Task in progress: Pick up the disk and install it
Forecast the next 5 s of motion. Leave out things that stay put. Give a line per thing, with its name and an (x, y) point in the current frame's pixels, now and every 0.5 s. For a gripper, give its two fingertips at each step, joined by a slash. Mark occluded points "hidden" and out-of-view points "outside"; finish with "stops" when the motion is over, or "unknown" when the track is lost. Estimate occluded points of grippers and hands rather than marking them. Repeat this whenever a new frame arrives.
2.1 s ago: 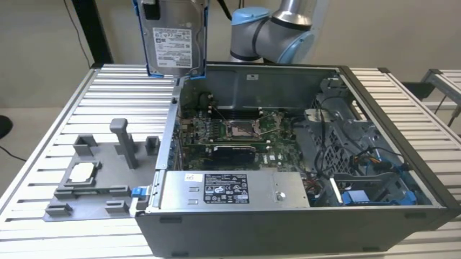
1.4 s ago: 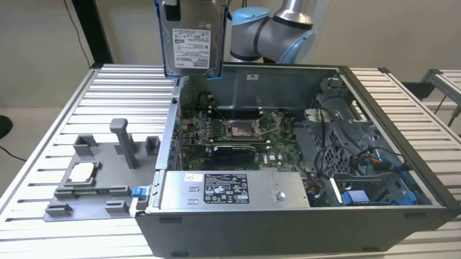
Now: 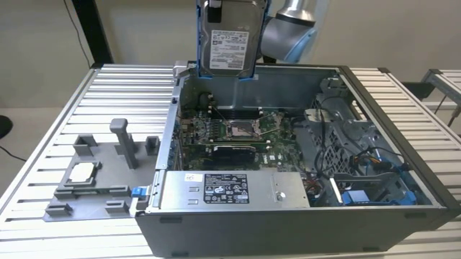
hard disk in blue caddy: (231, 34) (235, 37) (238, 41) (242, 45) (252, 49) (263, 53) (275, 58) (287, 63) (298, 67) (309, 72) (320, 76)
gripper: (215, 17)/(215, 17) (220, 19)/(220, 19) (222, 22)/(222, 22) (226, 26)/(226, 26) (236, 31)/(236, 31) (247, 35)/(247, 35) (259, 40)/(259, 40) (271, 45)/(271, 45) (284, 49)/(284, 49) (296, 54)/(296, 54) (306, 59)/(306, 59)

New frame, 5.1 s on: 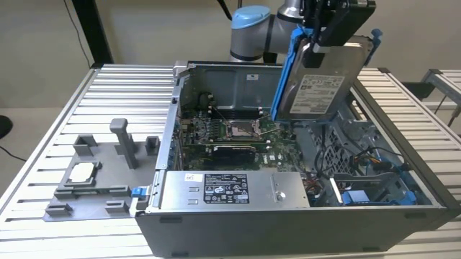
hard disk in blue caddy: (322, 77) (328, 82) (333, 87) (336, 91) (338, 94) (343, 97) (348, 100) (353, 103) (358, 107) (363, 111) (369, 115)
gripper: (308, 60)/(308, 60) (315, 64)/(315, 64) (320, 69)/(320, 69) (323, 74)/(323, 74) (323, 77)/(323, 77) (327, 79)/(327, 79) (332, 81)/(332, 81) (337, 85)/(337, 85) (341, 89)/(341, 89) (346, 93)/(346, 93) (353, 97)/(353, 97)

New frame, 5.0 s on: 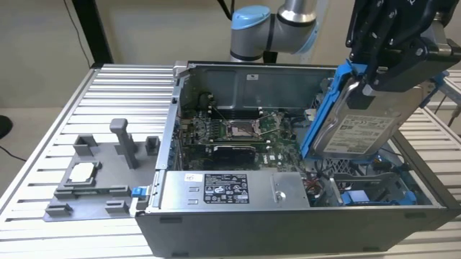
hard disk in blue caddy: (369, 115) (380, 120) (392, 125) (406, 127) (415, 129) (421, 131) (424, 132) (424, 133) (423, 135) stops
gripper: (353, 97)/(353, 97) (362, 102)/(362, 102) (374, 105)/(374, 105) (391, 108)/(391, 108) (402, 109)/(402, 109) (414, 111)/(414, 111) (414, 112)/(414, 112) (416, 114)/(416, 114) (416, 116)/(416, 116) stops

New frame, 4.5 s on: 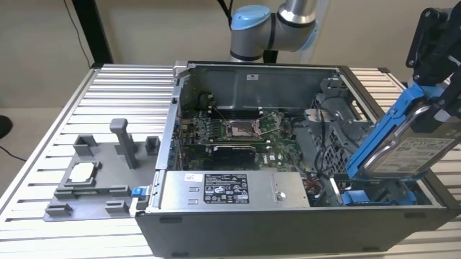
hard disk in blue caddy: (421, 137) (421, 137) (421, 137) (419, 139) (417, 141) (414, 144) (412, 146) (410, 148) (407, 150) (406, 152) (404, 153)
gripper: (413, 118)/(413, 118) (413, 118)/(413, 118) (413, 118)/(413, 118) (412, 119)/(412, 119) (410, 123)/(410, 123) (406, 126)/(406, 126) (404, 128)/(404, 128) (401, 131)/(401, 131) (399, 133)/(399, 133) (396, 135)/(396, 135) (395, 137)/(395, 137)

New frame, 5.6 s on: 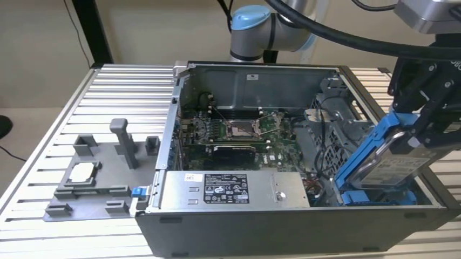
hard disk in blue caddy: (403, 155) (402, 157) (400, 159) (399, 162) (392, 168) (382, 178) (372, 187) (361, 197) stops
gripper: (393, 139)/(393, 139) (392, 141)/(392, 141) (390, 144)/(390, 144) (388, 147)/(388, 147) (387, 148)/(387, 148) (386, 150)/(386, 150) (385, 150)/(385, 150) (377, 120)/(408, 173) stops

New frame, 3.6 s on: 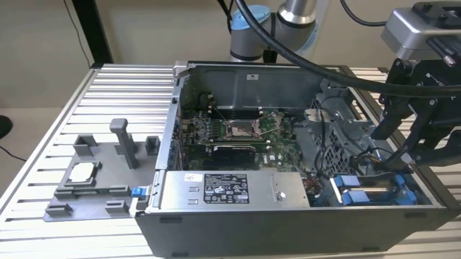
gripper: (377, 120)/(408, 173) (377, 120)/(407, 173) (376, 122)/(405, 175) (377, 123)/(406, 176) (380, 123)/(409, 175) (382, 123)/(412, 176) (380, 127)/(409, 179) (378, 130)/(405, 181) (379, 130)/(405, 181) (380, 131)/(405, 182) (386, 159)/(386, 159)

